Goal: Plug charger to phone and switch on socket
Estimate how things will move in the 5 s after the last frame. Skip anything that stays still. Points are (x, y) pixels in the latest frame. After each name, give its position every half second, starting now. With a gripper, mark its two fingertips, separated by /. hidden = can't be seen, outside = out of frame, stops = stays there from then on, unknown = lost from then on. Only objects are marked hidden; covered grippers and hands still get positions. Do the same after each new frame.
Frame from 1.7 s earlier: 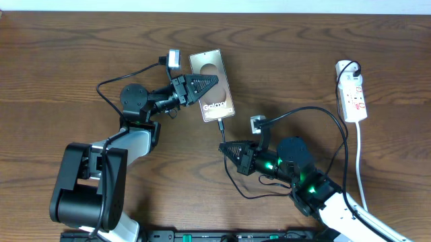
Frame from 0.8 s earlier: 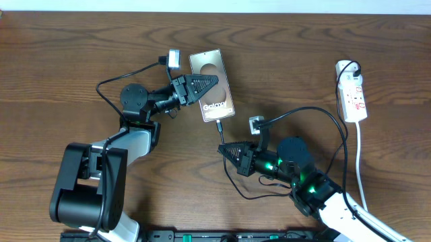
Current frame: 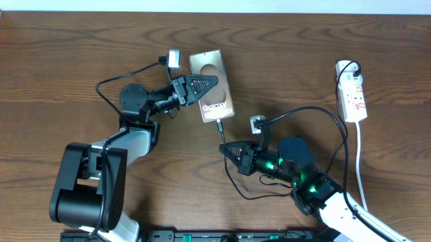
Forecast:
Galaxy smartphone: (212, 86) (212, 86) (213, 87) (214, 88) (215, 88) (217, 88) (219, 85) (225, 90) (229, 103) (229, 104) (227, 97)
robot's left gripper: (216, 79)/(216, 78) (216, 79)/(216, 79) (216, 79)/(216, 79) (216, 78)/(216, 78) (220, 81)/(220, 81) (222, 82)/(222, 82) (224, 78)/(224, 78) (228, 78)/(228, 78) (238, 101)/(238, 102) (233, 96)/(233, 97) (232, 89)/(232, 89)
robot's right gripper: (221, 146)/(221, 146) (223, 146)/(223, 146) (224, 145)/(224, 145) (219, 143)/(219, 143) (222, 136)/(222, 136) (223, 134)/(223, 134) (225, 129)/(225, 129) (227, 128)/(227, 128) (230, 144)/(236, 141) (237, 156)/(249, 151) (219, 144)/(227, 142)

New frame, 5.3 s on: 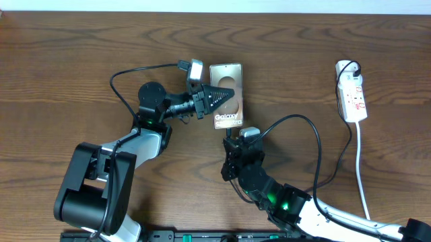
Galaxy smartphone: (226, 96) (230, 103) (230, 101) (229, 99) (230, 99) (229, 100) (230, 95) (237, 102) (237, 115) (232, 119) (227, 120)
black charger cable: (320, 186) (321, 186) (321, 187) (321, 187) (321, 187) (321, 187) (320, 186) (322, 188) (322, 193) stops
robot's left gripper: (232, 90)/(233, 91) (236, 98)/(236, 98) (235, 94)/(236, 95) (235, 92)/(235, 92) (235, 92)/(235, 92) (235, 94)/(235, 94) (237, 87)/(238, 87) (245, 98)/(245, 99) (245, 123)/(246, 123) (237, 115)/(238, 115) (229, 118)/(231, 117)
robot's right gripper: (225, 139)/(225, 139) (225, 124)/(225, 124) (213, 148)/(223, 144) (221, 147)/(233, 145) (225, 148)/(235, 146) (225, 144)/(225, 144) (228, 135)/(228, 135) (229, 142)/(239, 139) (266, 171)/(297, 162) (274, 173)/(303, 165) (275, 174)/(303, 169)

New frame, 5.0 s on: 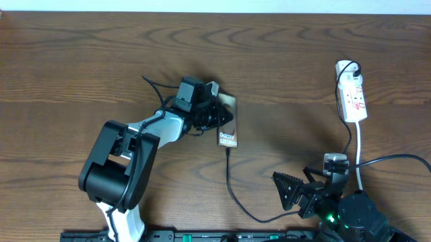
robot's left gripper: (229, 118)/(231, 117) (230, 119)/(234, 118) (228, 121)/(239, 116) (225, 121)/(241, 117) (226, 122)/(243, 118) (230, 120)/(248, 120) (227, 121)/(246, 119) (223, 121)/(243, 118) (217, 120)/(237, 117) (210, 118)/(232, 114) (154, 117)/(180, 110)
robot's right gripper: (275, 174)/(303, 169) (273, 170)/(301, 169) (263, 165)/(293, 167) (257, 166)/(289, 170) (250, 163)/(281, 172) (248, 160)/(278, 172) (248, 160)/(277, 173) (249, 159)/(278, 172) (249, 159)/(278, 172) (249, 159)/(278, 172) (266, 157)/(281, 164)

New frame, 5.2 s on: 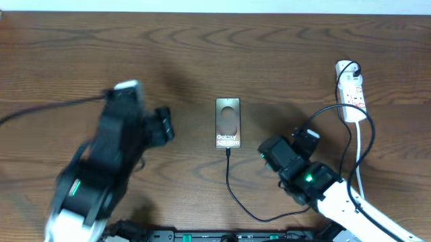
robot's left gripper: (138, 114)/(168, 109) (132, 138)/(167, 130) (105, 150)/(142, 139) (90, 164)/(127, 152) (90, 166)/(127, 154) (90, 178)/(128, 166) (78, 192)/(115, 176) (70, 208)/(105, 190) stops
robot's right gripper: (282, 154)/(285, 155) (294, 148)/(294, 148) (372, 135)/(372, 135) (375, 116)/(375, 116) (365, 93)/(365, 93) (366, 90)/(366, 90) (369, 86)/(369, 86) (361, 90)/(361, 90) stops

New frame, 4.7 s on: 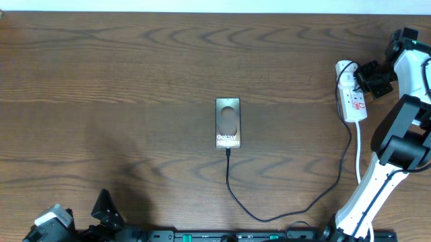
robot's right gripper: (357, 90)/(357, 90) (361, 89)/(361, 89) (362, 87)/(362, 87) (357, 90)/(357, 90) (358, 90)/(358, 90) (357, 91)/(357, 91) (368, 79)/(368, 79) (366, 85)/(366, 85) (363, 88)/(363, 88) (362, 89)/(362, 89) (358, 90)/(358, 90)

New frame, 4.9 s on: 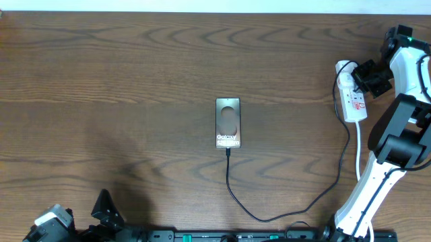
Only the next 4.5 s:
robot's left gripper: (70, 209)/(105, 191) (70, 209)/(105, 191) (70, 209)/(105, 191) (70, 209)/(105, 191) (69, 210)/(103, 191) (67, 212)/(102, 191) (67, 212)/(102, 191) (48, 186)/(79, 169) (88, 146)/(116, 131) (108, 143)/(137, 133)
robot's right gripper: (357, 90)/(357, 90) (364, 85)/(364, 85) (364, 85)/(364, 85) (359, 89)/(359, 89) (377, 83)/(377, 83) outside outside outside outside outside

